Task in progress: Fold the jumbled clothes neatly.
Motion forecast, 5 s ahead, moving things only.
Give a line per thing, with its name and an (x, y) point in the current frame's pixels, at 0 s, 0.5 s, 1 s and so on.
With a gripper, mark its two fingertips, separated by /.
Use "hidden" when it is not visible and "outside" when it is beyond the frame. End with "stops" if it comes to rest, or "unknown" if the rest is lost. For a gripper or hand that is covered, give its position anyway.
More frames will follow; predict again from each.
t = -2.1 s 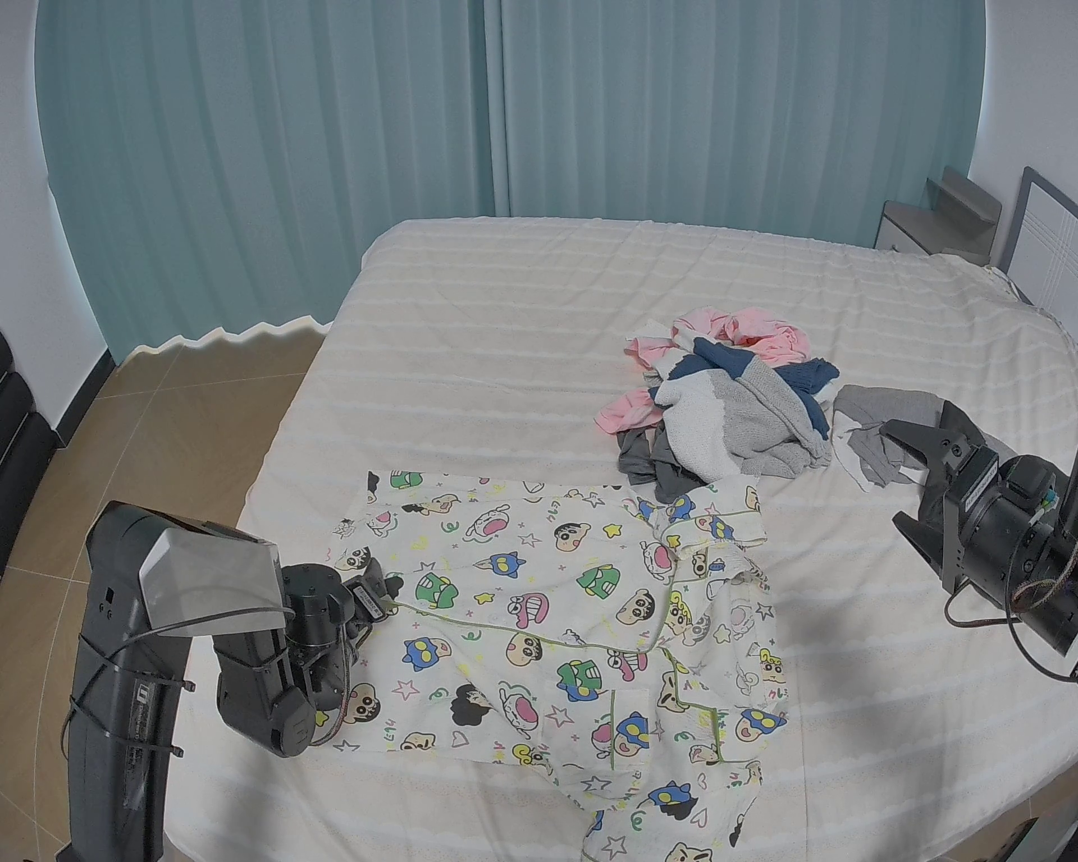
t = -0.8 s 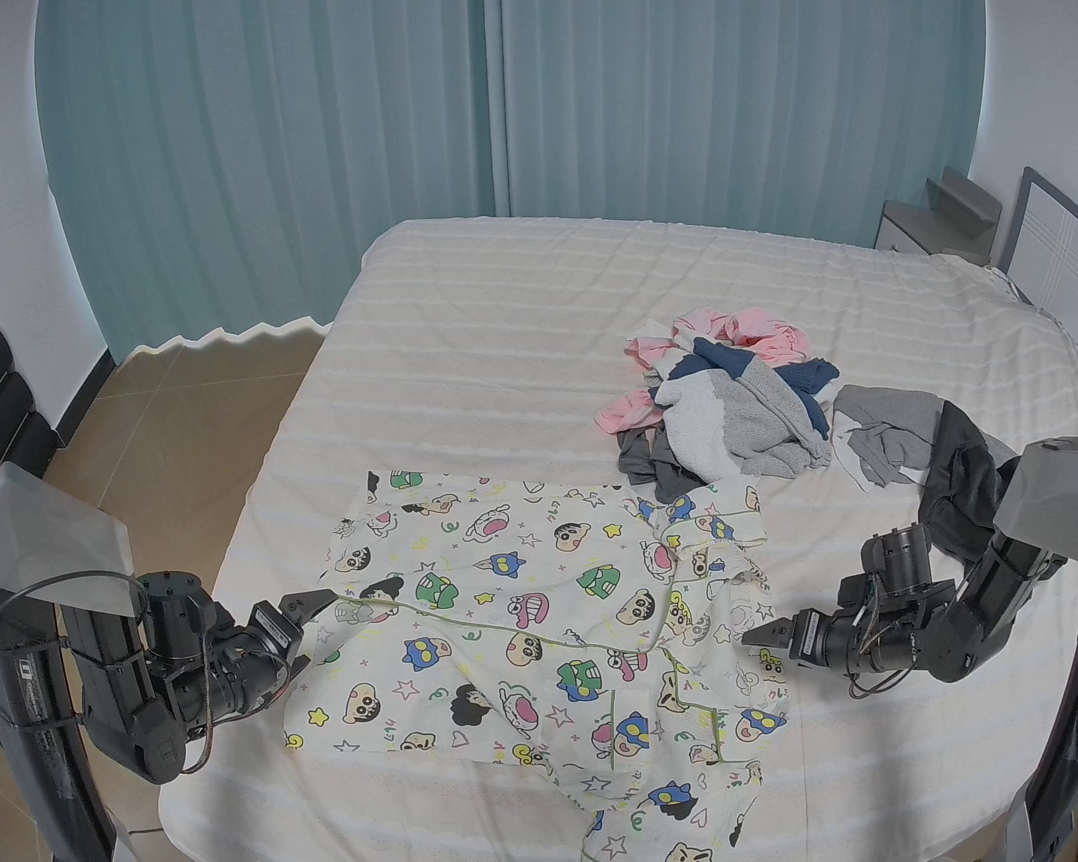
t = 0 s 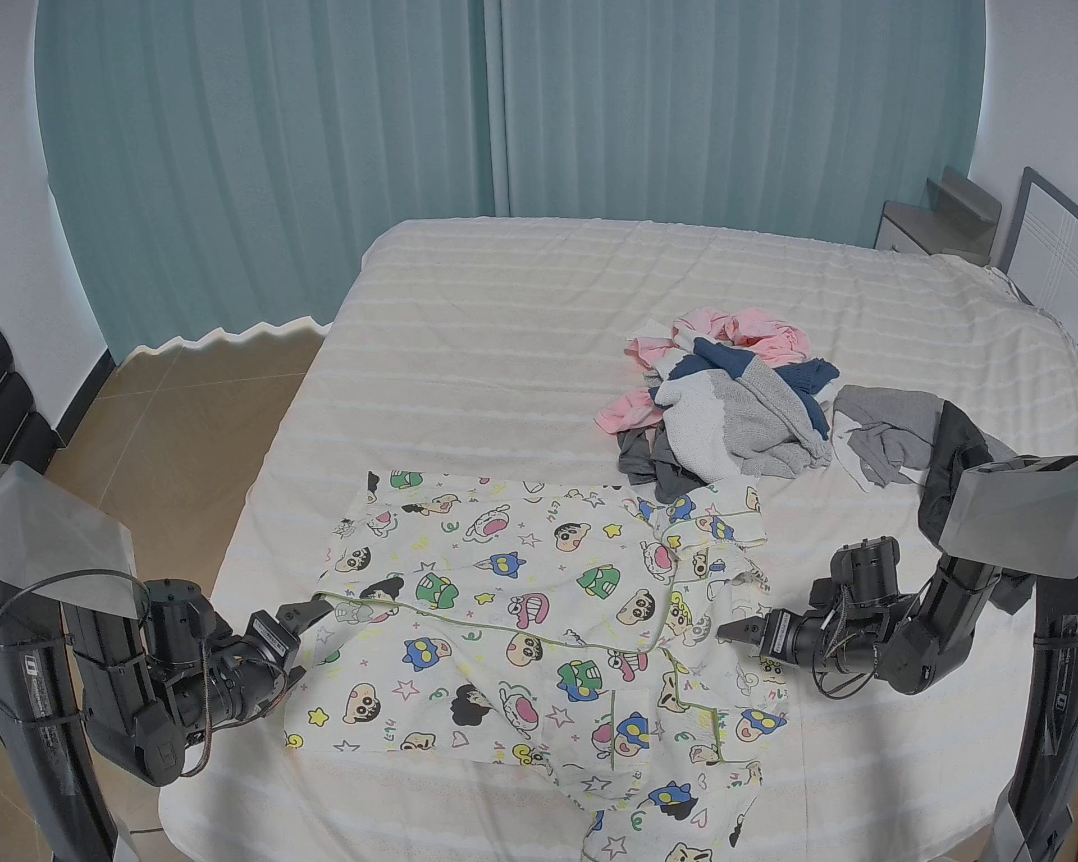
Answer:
white cartoon-print pajama shirt: (559, 640) (559, 640) (563, 640) (574, 643) (585, 647) (591, 649) stops
robot's left gripper: (300, 665)/(325, 606) (300, 667)/(326, 608) (300, 668)/(326, 608) (300, 670)/(326, 611) (301, 671)/(327, 612) (302, 673)/(328, 614) (303, 662)/(328, 603) (325, 558)/(363, 508) (363, 481)/(414, 444) (387, 509)/(439, 479) (385, 511)/(439, 482)
robot's right gripper: (720, 624)/(772, 644) (755, 631)/(758, 633) (776, 632)/(779, 633) (816, 629)/(819, 630) (845, 629)/(847, 631) (860, 624)/(863, 626) (845, 614)/(883, 635) (840, 590)/(888, 618) (806, 604)/(862, 625) (802, 621)/(858, 638) (805, 624)/(861, 641)

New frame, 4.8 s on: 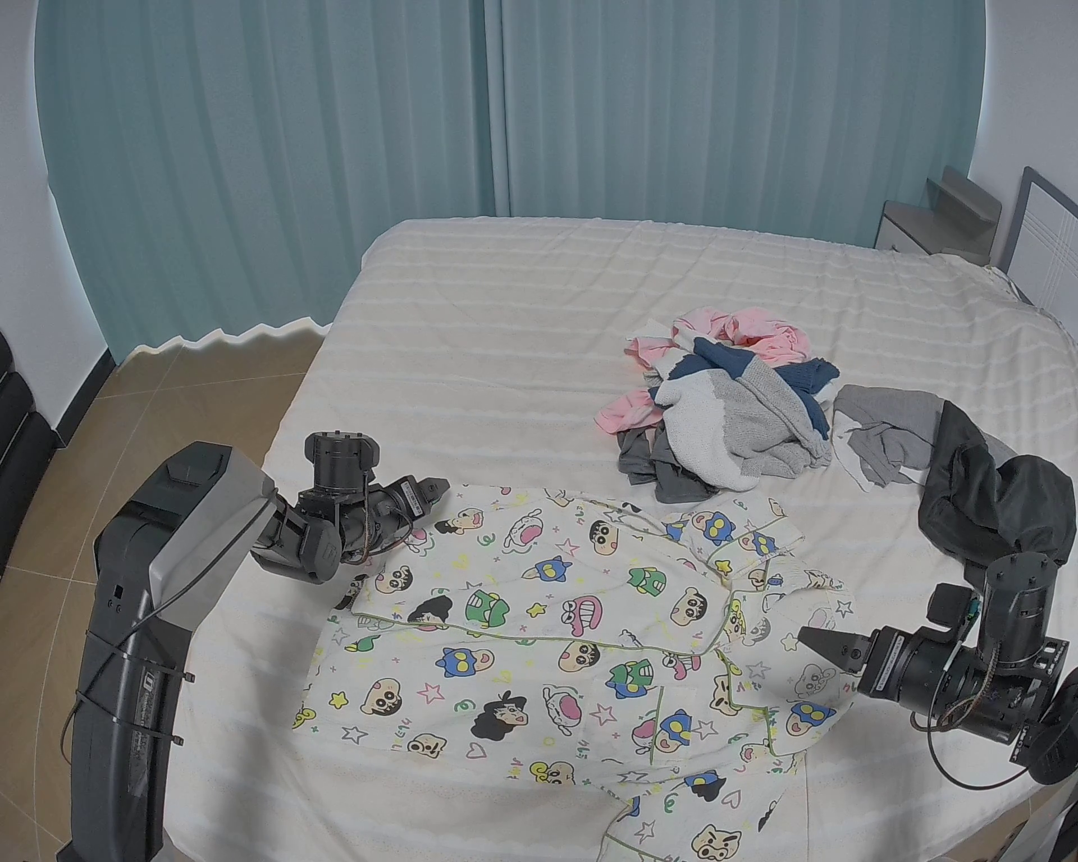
white cartoon-print pajama shirt: (596, 652) (596, 652) (596, 652) (596, 651) (595, 650) (592, 648) (589, 646) (585, 644) (584, 640) (583, 635) (582, 619)
robot's left gripper: (387, 511)/(440, 481) (383, 507)/(436, 477) (383, 498)/(437, 468) (405, 482)/(407, 481) (383, 465)/(385, 463) (361, 431)/(363, 430) (370, 437)/(372, 435) (339, 455)/(386, 430) (334, 456)/(382, 409) (325, 533)/(372, 484) (333, 654)/(376, 601)
robot's right gripper: (805, 623)/(861, 639) (806, 627)/(861, 645) (804, 628)/(858, 648) (800, 632)/(854, 650) (801, 636)/(855, 655) (803, 647)/(857, 664) (803, 652)/(858, 669) (805, 659)/(860, 675) (810, 618)/(858, 644) (806, 633)/(855, 657) (780, 685)/(839, 703)

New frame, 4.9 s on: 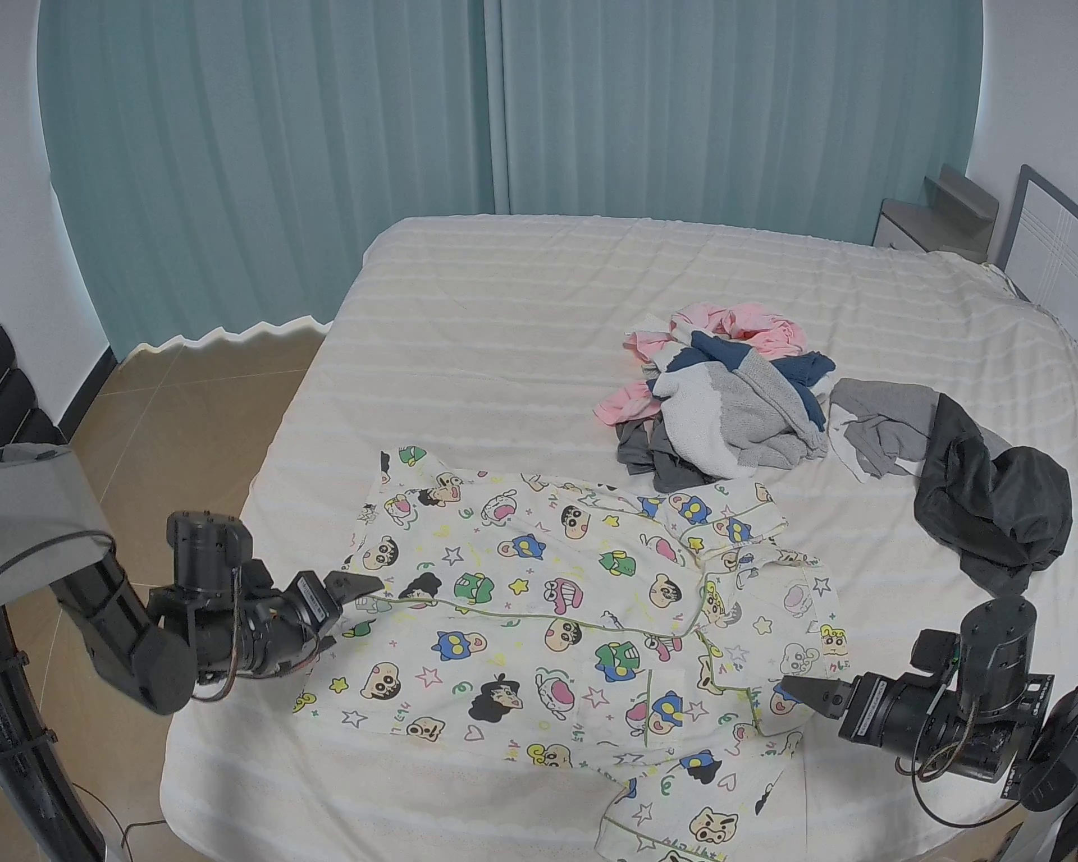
white cartoon-print pajama shirt: (583, 631) (581, 569) (579, 552) (579, 552) (579, 552) (581, 556) stops
robot's left gripper: (331, 634)/(376, 582) (336, 672)/(378, 618) (338, 675)/(378, 619) (337, 672)/(376, 616) (334, 669)/(374, 613) (335, 671)/(374, 616) (340, 678)/(380, 625) (354, 648)/(396, 594) (351, 647)/(401, 600) (359, 634)/(385, 611) (357, 645)/(359, 643)
robot's right gripper: (787, 672)/(844, 689) (745, 726)/(811, 738) (696, 727)/(763, 743) (662, 731)/(729, 749) (657, 730)/(714, 746) (704, 759)/(708, 760) (740, 779)/(743, 780) (749, 755)/(752, 756) (746, 748)/(750, 749) stops

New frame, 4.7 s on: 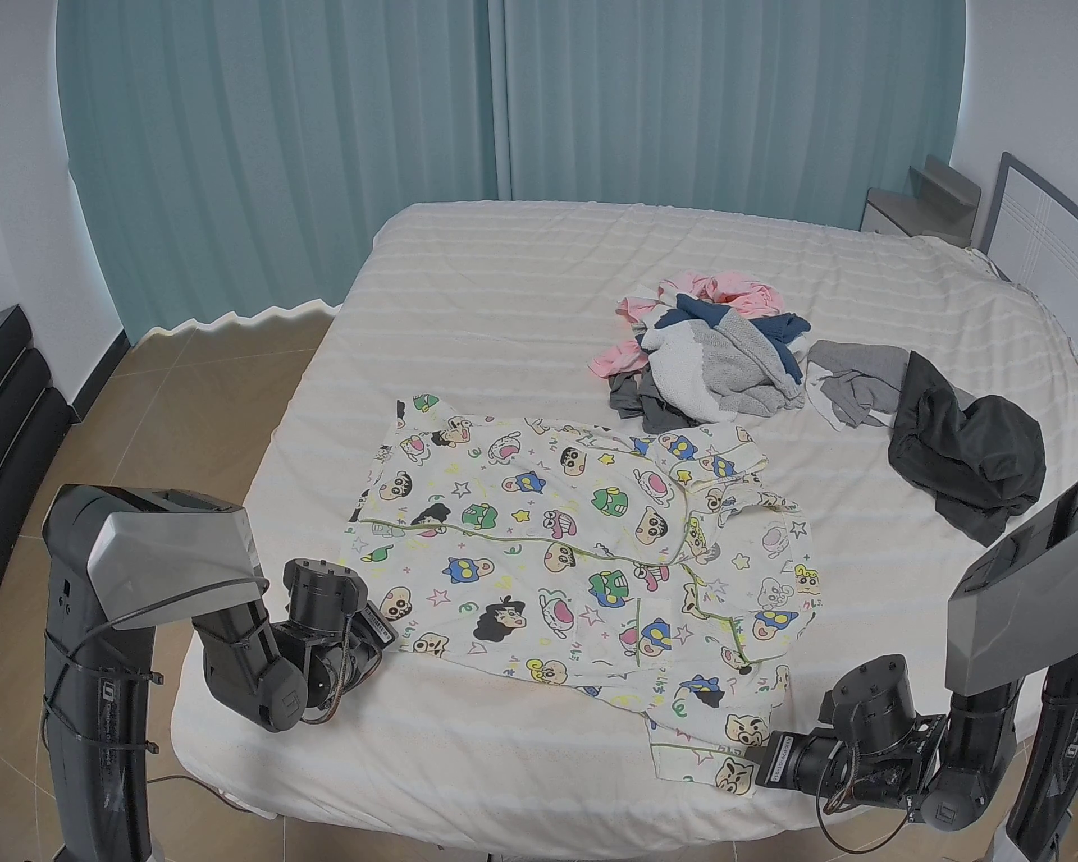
white cartoon-print pajama shirt: (586, 561) (585, 561) (585, 562) (584, 562) (584, 562) (583, 567) (579, 580) (573, 597) (568, 614) stops
robot's left gripper: (367, 628)/(369, 626) (352, 651)/(355, 649) (338, 649)/(340, 647) (302, 633)/(354, 592) (313, 621)/(363, 581) (344, 611)/(346, 609) (328, 630)/(330, 629) (305, 671)/(307, 669) (298, 703)/(301, 701) (287, 718)/(315, 701) (268, 694)/(314, 649)
robot's right gripper: (749, 745)/(752, 746) (751, 746)/(755, 746) (754, 756)/(757, 756) (755, 754)/(758, 754) (755, 753)/(758, 753) (756, 751)/(759, 752) (758, 752)/(761, 752) (774, 770)/(777, 770) (778, 791)/(781, 791) (758, 793)/(796, 793) (749, 764)/(820, 771)

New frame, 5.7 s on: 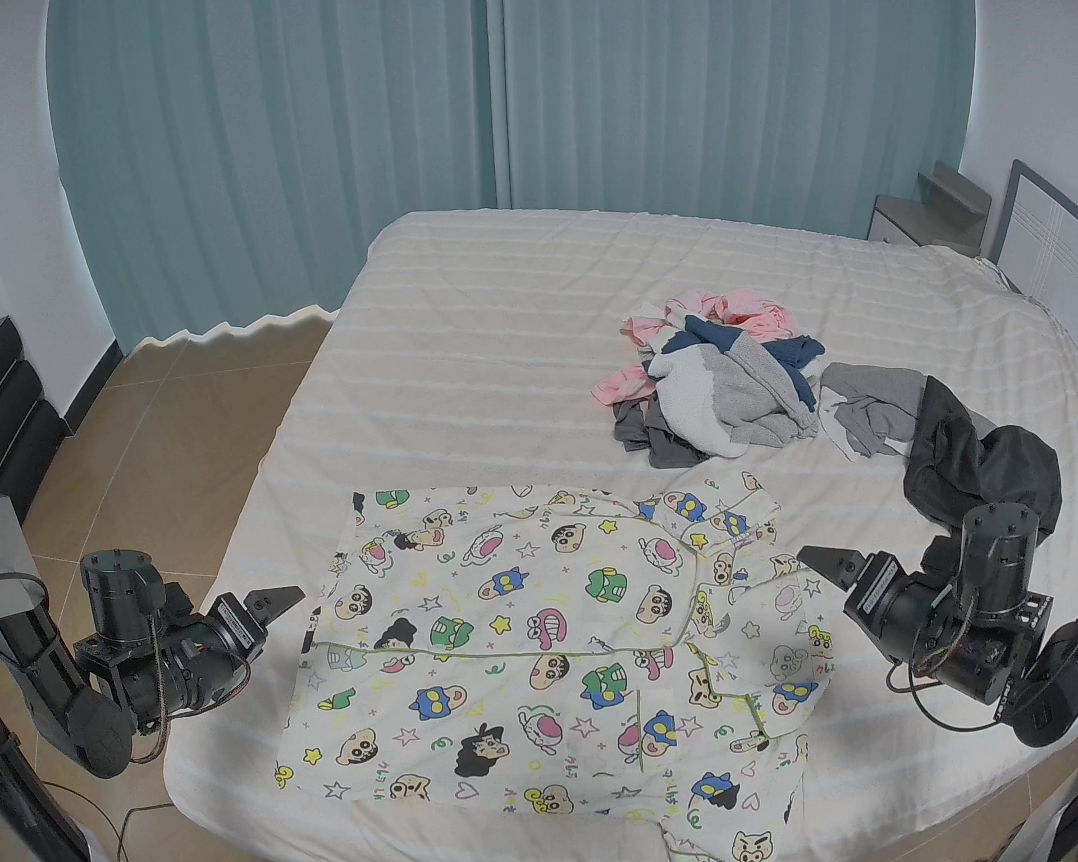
white cartoon-print pajama shirt: (566, 668) (566, 699) (566, 705) (566, 705) (566, 702) stops
robot's left gripper: (256, 646)/(294, 593) (261, 659)/(293, 600) (261, 663)/(292, 603) (261, 665)/(291, 605) (259, 665)/(289, 606) (257, 666)/(288, 606) (260, 669)/(290, 609) (261, 673)/(292, 614) (262, 676)/(293, 618) (262, 679)/(293, 620) (263, 667)/(293, 608)
robot's right gripper: (805, 543)/(848, 598) (753, 507)/(795, 567) (719, 517)/(760, 578) (701, 510)/(740, 568) (687, 422)/(721, 482) (687, 323)/(720, 381) (709, 439)/(754, 485) (689, 476)/(730, 527) (684, 435)/(722, 484) (701, 357)/(737, 408) (736, 416)/(774, 468)

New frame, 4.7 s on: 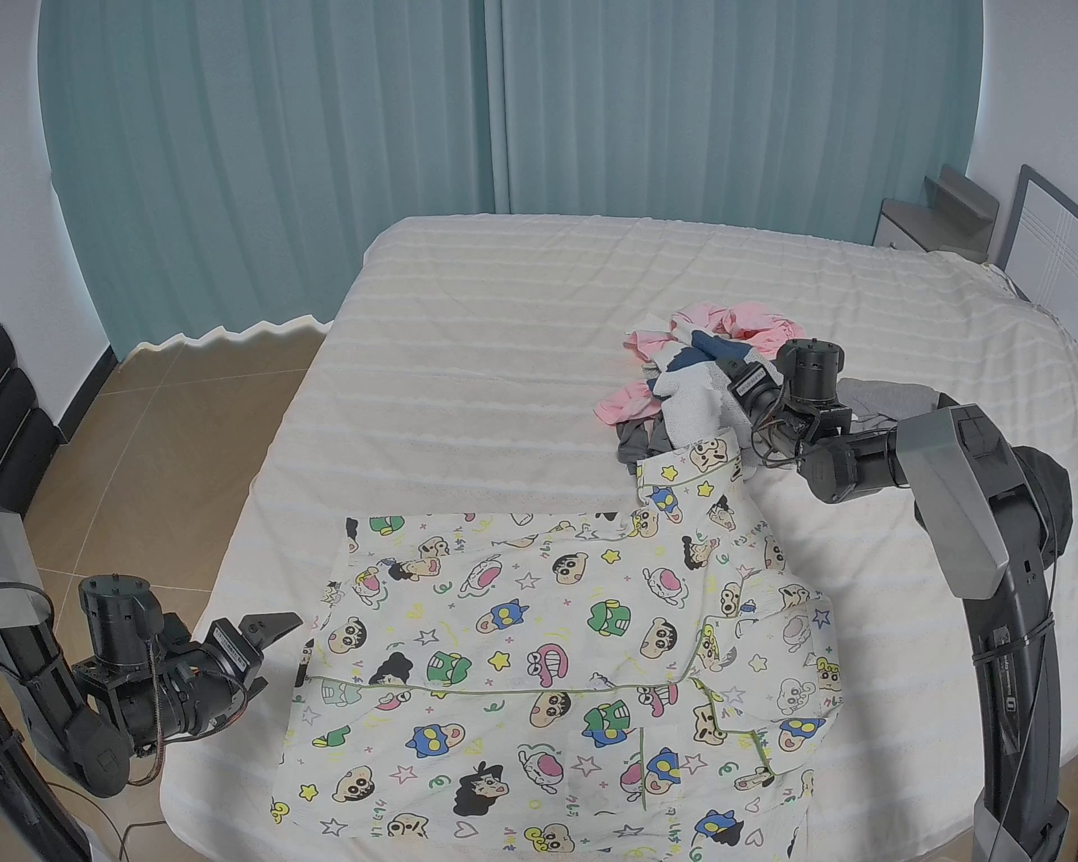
robot's left gripper: (262, 679)/(293, 620) (264, 631)/(303, 582) (300, 554)/(352, 516) (349, 551)/(403, 521) (349, 563)/(404, 535) (340, 561)/(397, 538) (347, 568)/(405, 547) (369, 558)/(376, 555) (351, 540)/(354, 539) (340, 511)/(343, 510) (335, 495)/(337, 494)
robot's right gripper: (720, 358)/(756, 410) (746, 456)/(788, 506) (764, 480)/(809, 529) (770, 513)/(820, 558) (774, 517)/(823, 561) (774, 519)/(823, 563) (772, 523)/(821, 567) stops

